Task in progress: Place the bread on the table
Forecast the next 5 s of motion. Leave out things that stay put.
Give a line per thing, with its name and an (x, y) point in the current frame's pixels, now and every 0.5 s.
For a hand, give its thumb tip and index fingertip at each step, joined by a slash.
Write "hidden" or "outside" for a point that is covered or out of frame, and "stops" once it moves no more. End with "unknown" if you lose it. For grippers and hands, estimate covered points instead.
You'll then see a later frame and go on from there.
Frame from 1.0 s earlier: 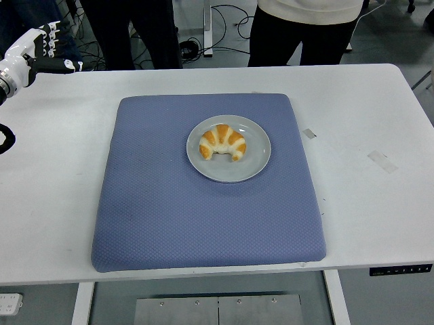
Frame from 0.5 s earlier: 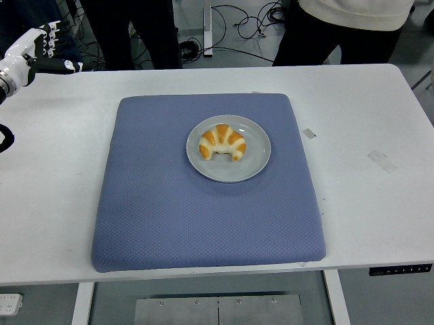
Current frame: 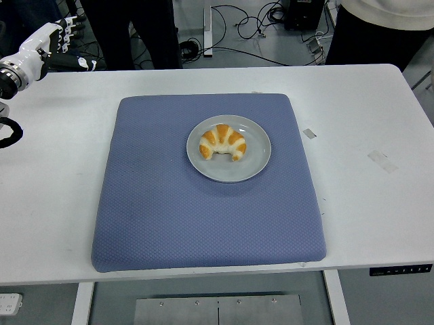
golden striped croissant: (222, 142) (222, 142) (222, 142) (222, 142) (222, 142) (222, 142) (222, 142) (222, 142) (223, 142) (223, 143) (211, 134)
white and black robot hand: (106, 66)/(85, 18) (138, 67)/(128, 15) (158, 79)/(155, 27) (188, 98)/(195, 45) (214, 116)/(221, 63) (215, 137)/(233, 87) (218, 146)/(236, 100) (218, 153)/(234, 114) (220, 155)/(235, 122) (220, 157)/(236, 127) (211, 143)/(225, 119)

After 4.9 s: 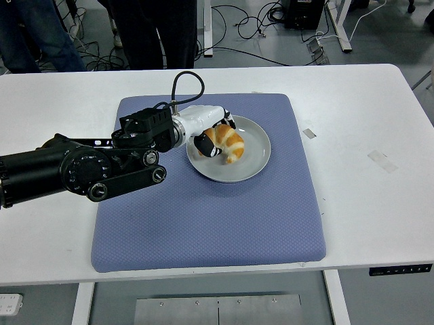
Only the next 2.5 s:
golden striped croissant: (221, 142) (180, 116) (141, 116) (144, 122) stops
white and black robot hand: (221, 151)/(235, 128) (180, 124)/(192, 101) (142, 125)/(151, 99) (147, 134)/(154, 91) (153, 107)/(151, 56) (123, 61)/(106, 14)

